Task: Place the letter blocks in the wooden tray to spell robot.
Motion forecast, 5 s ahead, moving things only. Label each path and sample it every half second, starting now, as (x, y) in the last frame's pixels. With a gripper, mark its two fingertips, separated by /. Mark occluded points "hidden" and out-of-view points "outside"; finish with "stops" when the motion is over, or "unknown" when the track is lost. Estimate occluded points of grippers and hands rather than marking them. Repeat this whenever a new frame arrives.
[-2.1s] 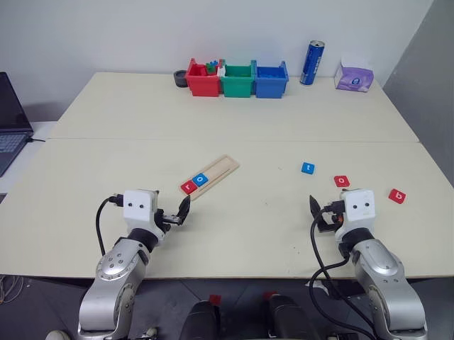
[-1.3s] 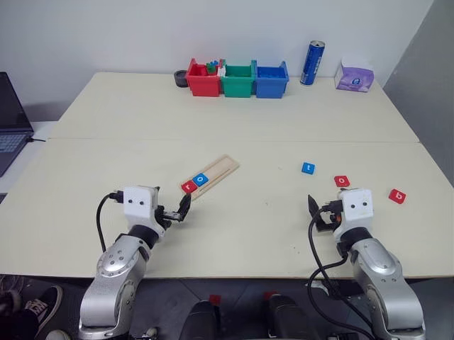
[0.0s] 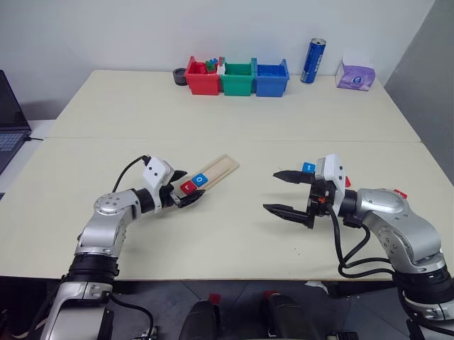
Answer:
wooden tray: (209, 177) (210, 177) (210, 176) (230, 199) (245, 217) (246, 219) stops
red letter r block: (189, 187) (190, 187) (189, 185) (205, 203) (217, 217) stops
blue letter o block: (200, 180) (201, 180) (201, 178) (219, 199) (232, 216) stops
left gripper: (187, 172)/(205, 191) (189, 178)/(206, 193) (191, 176)/(206, 191) (211, 193)/(219, 214) (226, 204)/(228, 231) (229, 200)/(228, 229) (231, 196)/(228, 226) (250, 178)/(250, 211) (290, 175)/(295, 211) (299, 178)/(307, 213) (298, 179)/(304, 213)
right gripper: (263, 205)/(273, 174) (261, 204)/(272, 174) (262, 200)/(275, 171) (273, 210)/(284, 180) (283, 218)/(293, 186) (286, 219)/(296, 188) (289, 221)/(299, 189) (323, 205)/(343, 186) (382, 192)/(416, 191) (384, 196)/(415, 197) (382, 189)/(410, 194)

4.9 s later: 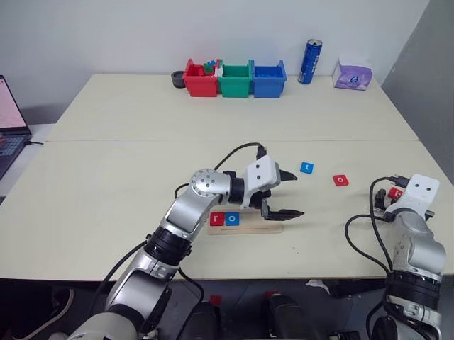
red letter b block: (396, 195) (393, 195) (367, 198) (307, 206) (306, 211) (304, 214) stops
left gripper: (297, 178)/(304, 213) (298, 178)/(304, 213) (285, 186)/(289, 221) (255, 208)/(253, 246) (253, 201)/(253, 239) (253, 198)/(252, 236) (255, 196)/(255, 232) (261, 191)/(262, 227) stops
right gripper: (382, 190)/(410, 194) (382, 189)/(404, 195) (358, 196)/(373, 200) (300, 205)/(316, 206) (297, 209)/(317, 210) (297, 191)/(326, 189) (301, 179)/(327, 167) (295, 222)/(304, 196) (293, 228)/(302, 202) (294, 229)/(302, 203) (297, 222)/(302, 207)

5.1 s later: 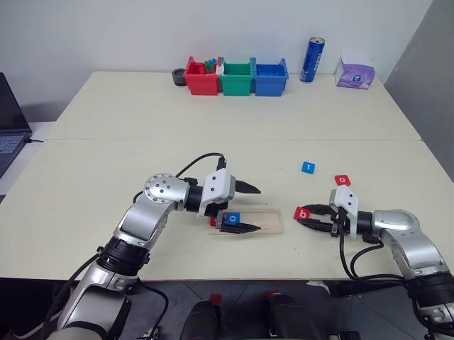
red letter b block: (302, 214) (261, 208) (254, 218) (249, 218) stops
left gripper: (261, 193)/(261, 228) (222, 203)/(223, 237) (219, 203)/(221, 238) (221, 203)/(223, 238) (221, 203)/(223, 238) (221, 202)/(223, 237) (221, 201)/(223, 237) (221, 201)/(223, 236) (223, 197)/(226, 232) (237, 184)/(244, 217) (254, 178)/(261, 211)
right gripper: (297, 220)/(302, 208) (257, 216)/(260, 200) (250, 226)/(252, 210) (245, 225)/(247, 210) (243, 227)/(245, 209) (245, 231)/(246, 207) (246, 234)/(246, 205) (253, 226)/(253, 208) (267, 208)/(268, 204) (293, 182)/(305, 174) (320, 186)/(349, 178)

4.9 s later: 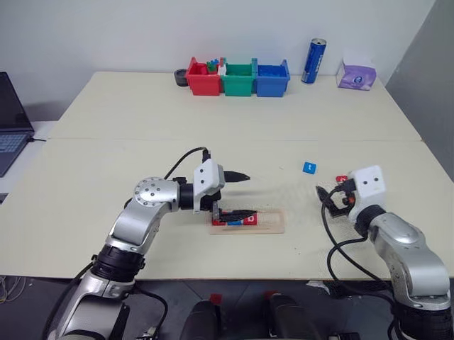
red letter o block: (342, 181) (342, 181) (342, 181) (342, 183) (332, 197) (305, 213) (301, 217) (301, 217) (301, 217) (301, 217) (287, 215)
left gripper: (250, 178)/(258, 212) (267, 175)/(275, 209) (268, 173)/(276, 206) (266, 173)/(275, 207) (263, 176)/(270, 210) (261, 184)/(266, 218) (261, 185)/(266, 219) (262, 186)/(266, 221) (262, 187)/(266, 223) (262, 188)/(266, 223) (252, 192)/(256, 227)
right gripper: (316, 186)/(345, 178) (335, 183)/(365, 178) (330, 181)/(356, 178) (334, 184)/(350, 181) (324, 197)/(340, 195) (293, 212)/(316, 210) (290, 216)/(315, 206) (304, 221)/(314, 194) (298, 232)/(304, 205) (297, 227)/(300, 209) (286, 222)/(288, 208)

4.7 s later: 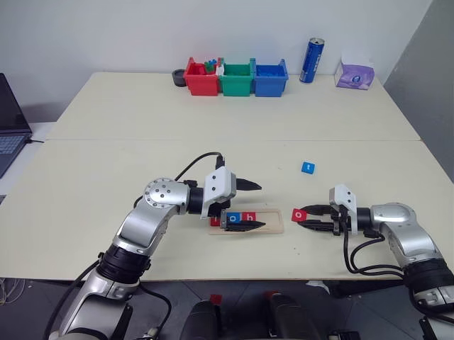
red letter o block: (299, 215) (279, 214) (267, 215) (266, 216) (265, 218) (265, 218) (265, 218) (265, 218) (265, 218) (264, 218) (261, 218)
left gripper: (262, 188)/(266, 224) (245, 194)/(249, 229) (235, 197)/(239, 232) (236, 196)/(239, 231) (237, 196)/(240, 231) (238, 195)/(242, 230) stops
right gripper: (297, 223)/(300, 209) (278, 222)/(279, 207) (266, 223)/(267, 206) (266, 225)/(267, 203) (267, 228)/(267, 200) (268, 223)/(268, 205) (261, 228)/(261, 226) (261, 227)/(261, 225) (268, 222)/(268, 220) (272, 220)/(272, 217) (268, 220)/(268, 218)

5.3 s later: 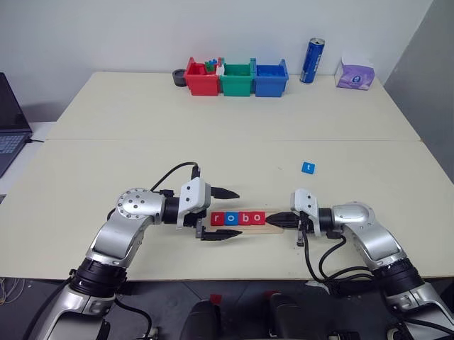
blue letter t block: (309, 168) (309, 168) (309, 168) (308, 168) (308, 167) (307, 166) (305, 175) (303, 213) (299, 222) stops
left gripper: (240, 197)/(243, 232) (239, 197)/(242, 232) (244, 193)/(247, 228) (257, 173)/(267, 206) (255, 168)/(266, 200) (253, 164)/(266, 194) (251, 168)/(263, 199) (250, 193)/(256, 229) (252, 192)/(257, 228) (254, 189)/(259, 225) (254, 188)/(258, 224)
right gripper: (265, 220)/(265, 218) (265, 220)/(266, 215) (285, 210)/(292, 192) (303, 170)/(327, 157) (301, 169)/(322, 160) (300, 169)/(316, 164) (299, 178)/(314, 174) (297, 219)/(313, 208) (286, 228)/(310, 208) (288, 225)/(298, 195) (293, 238)/(295, 207)

